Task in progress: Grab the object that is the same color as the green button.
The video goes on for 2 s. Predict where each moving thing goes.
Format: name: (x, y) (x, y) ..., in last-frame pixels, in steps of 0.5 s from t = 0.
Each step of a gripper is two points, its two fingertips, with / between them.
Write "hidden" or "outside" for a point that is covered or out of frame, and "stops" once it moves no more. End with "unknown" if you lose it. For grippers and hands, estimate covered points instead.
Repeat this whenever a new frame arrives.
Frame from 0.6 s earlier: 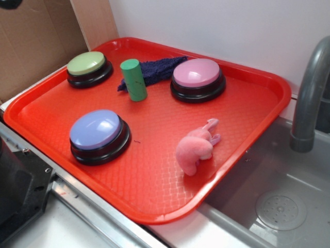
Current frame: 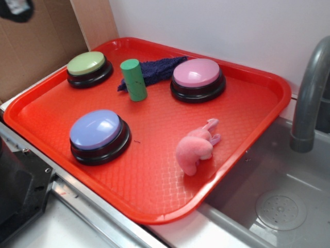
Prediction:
robot's right gripper: (1, 13)/(27, 20) (51, 41)/(84, 47) (95, 65)/(127, 70) (115, 75)/(144, 81) (126, 77)/(151, 83)

